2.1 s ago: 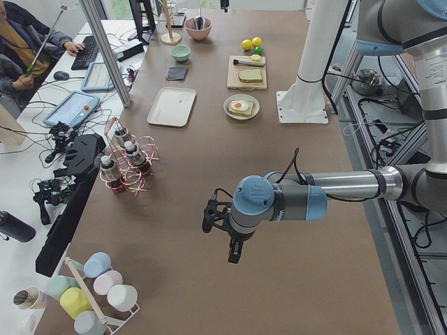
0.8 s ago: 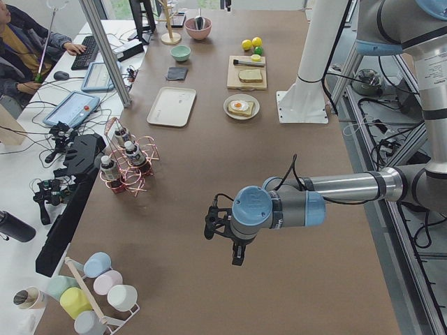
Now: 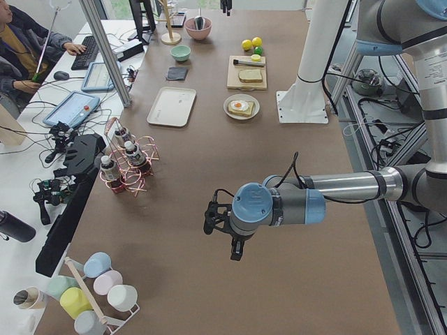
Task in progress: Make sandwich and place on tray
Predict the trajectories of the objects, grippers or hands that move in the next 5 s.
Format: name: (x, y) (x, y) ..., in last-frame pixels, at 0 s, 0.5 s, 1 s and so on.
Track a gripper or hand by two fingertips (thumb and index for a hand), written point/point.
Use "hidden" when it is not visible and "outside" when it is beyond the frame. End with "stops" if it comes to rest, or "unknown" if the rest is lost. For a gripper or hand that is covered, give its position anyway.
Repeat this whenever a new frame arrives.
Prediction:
robot's right gripper: (230, 19)/(226, 16) (230, 24)/(226, 21) (231, 37)/(228, 35) (239, 48)/(238, 47) (246, 59)/(246, 57) (249, 65)/(248, 63) (250, 71)/(249, 68) (250, 73)/(250, 70) (251, 75)/(250, 72) stops

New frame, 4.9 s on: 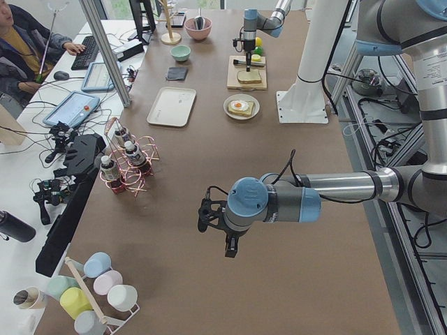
plain bread slice: (249, 77) (246, 83) (244, 89) (242, 95) (241, 99) (241, 103) stops
robot's left gripper: (228, 249)/(232, 222) (228, 249)/(232, 221) (228, 248)/(231, 221) (228, 248)/(231, 221) (228, 248)/(231, 221) (228, 248)/(231, 221) (228, 248)/(231, 221) (224, 233)/(227, 207) (220, 199)/(221, 176) (220, 174)/(221, 154) (224, 153)/(225, 136)
robot's right gripper: (249, 74)/(249, 74) (244, 75)/(244, 75) (242, 81)/(242, 81) (243, 90)/(244, 90) (245, 97)/(245, 97) (243, 98)/(243, 98) (242, 98)/(243, 98) (239, 95)/(242, 94) (229, 85)/(232, 83) (224, 70)/(226, 67) (222, 62)/(224, 60)

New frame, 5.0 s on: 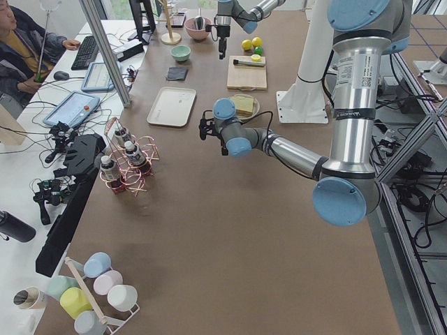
plain bread slice: (241, 103) hidden (241, 103) (241, 103) (241, 103) (241, 103) (241, 103) (224, 100) (205, 97) (188, 96) (178, 99)
round white plate: (242, 107) (242, 107) (242, 107) (242, 107) (242, 107) (242, 107) (242, 107) (225, 104) (206, 100) (189, 98) (179, 102)
bread slice with fried egg: (241, 107) hidden (241, 107) (241, 107) (241, 107) (241, 107) (241, 107) (224, 104) (206, 101) (189, 99) (179, 102)
hand on the right: (73, 49)/(80, 45) (73, 49)/(80, 45) (73, 49)/(80, 45) (73, 49)/(80, 45) (73, 49)/(80, 45) (73, 49)/(80, 45) (73, 49)/(80, 45) (58, 35)/(60, 30) (41, 19)/(38, 15) (28, 7)/(21, 2) (27, 8)/(20, 3)
robot's left gripper: (225, 153)/(225, 135) (231, 136)/(232, 121) (237, 125)/(238, 111) (238, 126)/(239, 114) (240, 125)/(241, 116) (242, 123)/(242, 117) (243, 121)/(243, 120) (239, 117)/(239, 117) (218, 109)/(218, 108) (191, 108)/(191, 108) (176, 114)/(176, 113)
robot's right gripper: (222, 62)/(224, 60) (222, 58)/(223, 55) (223, 56)/(224, 53) (223, 56)/(224, 53) (223, 56)/(224, 54) (223, 56)/(224, 53) (221, 52)/(222, 49) (219, 46)/(220, 44) (222, 39)/(222, 37) (224, 36)/(224, 34) (223, 36)/(223, 34)

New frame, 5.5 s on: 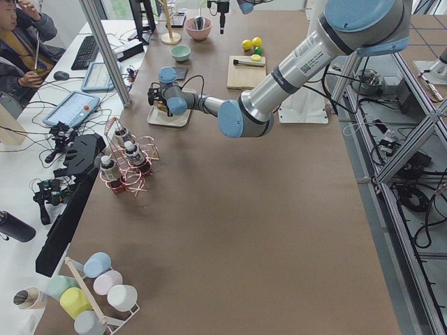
hand on the right: (27, 9)/(19, 3) (26, 6)/(19, 1) (26, 6)/(19, 1) (34, 14)/(30, 9) (50, 28)/(50, 23) (65, 42)/(69, 37) (72, 48)/(78, 43) stops
robot's left gripper: (172, 116)/(172, 115) (172, 116)/(172, 114) (174, 120)/(174, 107) (170, 134)/(171, 121) (156, 158)/(165, 142) (154, 202)/(168, 182) (171, 236)/(186, 212) (201, 247)/(212, 222) (210, 253)/(218, 227) (210, 248)/(218, 222) (213, 248)/(219, 224)
robot's right gripper: (223, 37)/(223, 34) (223, 36)/(223, 34) (222, 36)/(222, 33) (220, 33)/(221, 31) (219, 28)/(218, 25) (218, 20)/(217, 15) (219, 15)/(218, 9) (221, 11)/(220, 4) (223, 13)/(223, 6) stops

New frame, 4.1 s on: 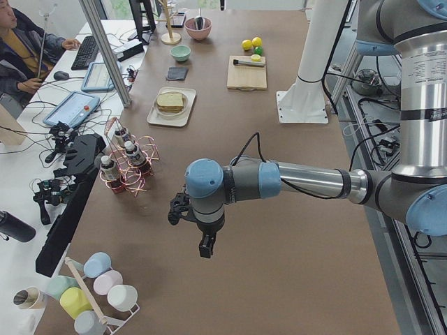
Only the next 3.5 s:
robot's left gripper: (210, 253)/(217, 226) (211, 247)/(218, 222) (214, 249)/(221, 225) (217, 253)/(224, 229) (216, 249)/(222, 224) (217, 248)/(223, 224) (219, 250)/(225, 225) (221, 251)/(226, 226)

